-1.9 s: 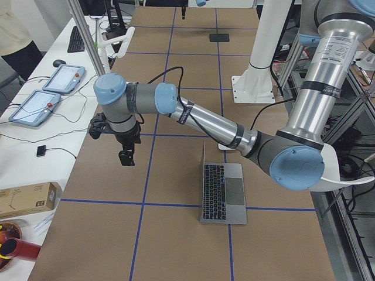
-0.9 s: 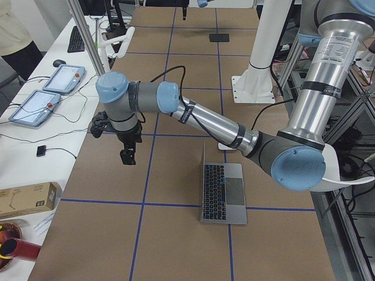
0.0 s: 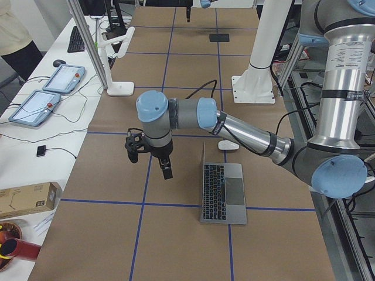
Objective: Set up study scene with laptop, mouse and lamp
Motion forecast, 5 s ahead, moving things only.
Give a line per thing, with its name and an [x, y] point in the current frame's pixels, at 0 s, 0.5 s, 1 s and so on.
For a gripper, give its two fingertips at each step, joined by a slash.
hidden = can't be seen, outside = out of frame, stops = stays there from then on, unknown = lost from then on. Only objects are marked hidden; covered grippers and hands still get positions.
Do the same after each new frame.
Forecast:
grey laptop: [221, 190] [221, 190] [221, 190] [221, 190] [221, 190] [221, 190] [221, 190] [221, 190] [220, 188] [217, 185] [214, 182]
robot's left gripper: [169, 177]/[164, 157] [197, 189]/[184, 171] [204, 185]/[186, 172] [209, 190]/[190, 178] [215, 196]/[196, 185] [213, 203]/[193, 193] [213, 195]/[193, 188] [211, 183]/[192, 176] [210, 178]/[192, 172] [201, 171]/[196, 170] [198, 163]/[197, 163]

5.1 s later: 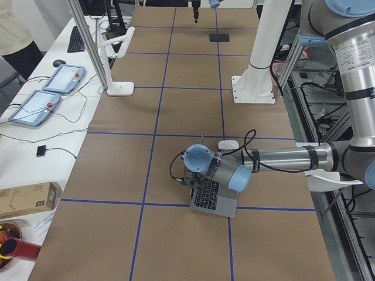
grey laptop: [213, 181] [197, 164] [181, 146] [177, 127] [173, 108] [172, 98] [169, 90] [162, 90] [155, 89] [152, 89] [152, 90]
robot's left gripper: [198, 159]/[197, 159] [186, 143]/[185, 142] [167, 121]/[166, 121] [158, 96]/[157, 95] [159, 78]/[158, 78] [162, 67]/[162, 67] [156, 63]/[155, 63] [148, 63]/[147, 63] [146, 67]/[146, 66] [143, 70]/[142, 70] [142, 70]/[141, 70]
robot's right gripper: [197, 24]/[196, 19] [198, 24]/[197, 19] [199, 24]/[199, 19] [203, 24]/[202, 19] [204, 24]/[203, 19] stops

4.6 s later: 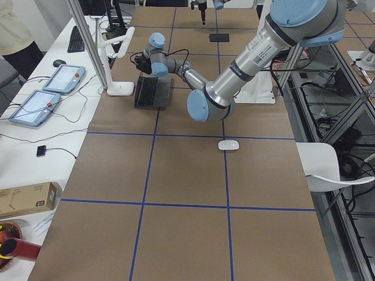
robot's left gripper: [142, 70]/[142, 70] [142, 69]/[141, 69] [149, 69]/[138, 61] [156, 73]/[143, 64] [157, 84]/[146, 72] [158, 84]/[149, 71] stops
robot's right gripper: [205, 26]/[205, 21] [205, 26]/[205, 21] [205, 26]/[205, 21] [205, 26]/[205, 22] [207, 27]/[208, 24] [211, 28]/[212, 26] [214, 31]/[214, 29] [214, 34]/[214, 32] [214, 36]/[214, 34] stops

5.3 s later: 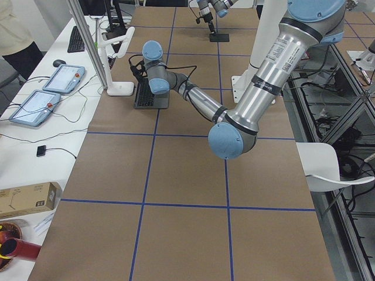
black mouse pad: [219, 37] [219, 38] [218, 38] [217, 39] [211, 36] [202, 36] [192, 35] [183, 35] [177, 38] [172, 41] [167, 44]
robot's left gripper: [157, 84]/[149, 70] [157, 84]/[149, 71] [157, 84]/[149, 70] [153, 85]/[145, 71] [141, 96]/[135, 80] [137, 121]/[134, 104] [151, 145]/[151, 129] [169, 147]/[168, 132] [185, 148]/[184, 133] [200, 146]/[199, 132] [210, 146]/[209, 133]
robot's right gripper: [215, 37]/[216, 35] [216, 37]/[216, 36] [216, 37]/[216, 37] [214, 35]/[214, 35] [208, 31]/[208, 31] [199, 27]/[199, 27] [190, 25]/[190, 25] [181, 29]/[181, 29] [175, 34]/[175, 34] [170, 37]/[170, 37] [166, 39]/[166, 39]

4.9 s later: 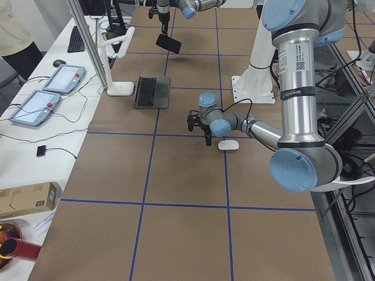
white computer mouse: [229, 145] [229, 145] [229, 145] [229, 145] [229, 145] [229, 145] [229, 145] [229, 144] [229, 142] [229, 140] [225, 132]
black mouse pad: [168, 44] [163, 46] [159, 47] [156, 49] [156, 53] [158, 67] stops
robot's left gripper: [208, 145]/[207, 132] [216, 146]/[216, 134] [220, 149]/[220, 136] [222, 150]/[222, 136] [222, 149]/[222, 135] [222, 149]/[222, 135] [227, 149]/[226, 136] [228, 152]/[228, 139] [228, 153]/[228, 142] [228, 148]/[228, 140] [226, 140]/[226, 132]
robot's right gripper: [167, 39]/[167, 38] [163, 40]/[163, 40] [157, 42]/[157, 42] [154, 43]/[154, 43] [153, 45]/[154, 43] [152, 47]/[155, 40] [154, 48]/[157, 41] [155, 48]/[158, 41] [156, 48]/[158, 41] [156, 40]/[158, 33] [163, 26]/[163, 20]

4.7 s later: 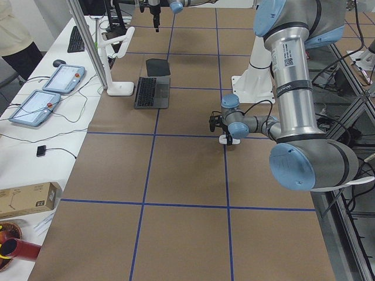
white computer mouse: [229, 139] [220, 126] [212, 112] [201, 94] [191, 77] [181, 70] [171, 63] [165, 58] [162, 59] [161, 68] [161, 72]
robot's left gripper: [228, 145]/[228, 136] [221, 134]/[221, 126] [210, 115]/[210, 108] [201, 95]/[201, 88] [190, 81]/[190, 74] [181, 74]/[181, 67] [171, 68]/[170, 61] [163, 61]/[162, 54] [162, 60]/[161, 53] [162, 59]/[161, 49] [166, 64]/[165, 54]
robot's right gripper: [159, 33]/[160, 27] [168, 21]/[167, 15] [177, 13]/[175, 7] [183, 10]/[181, 4] [187, 10]/[184, 5] stops

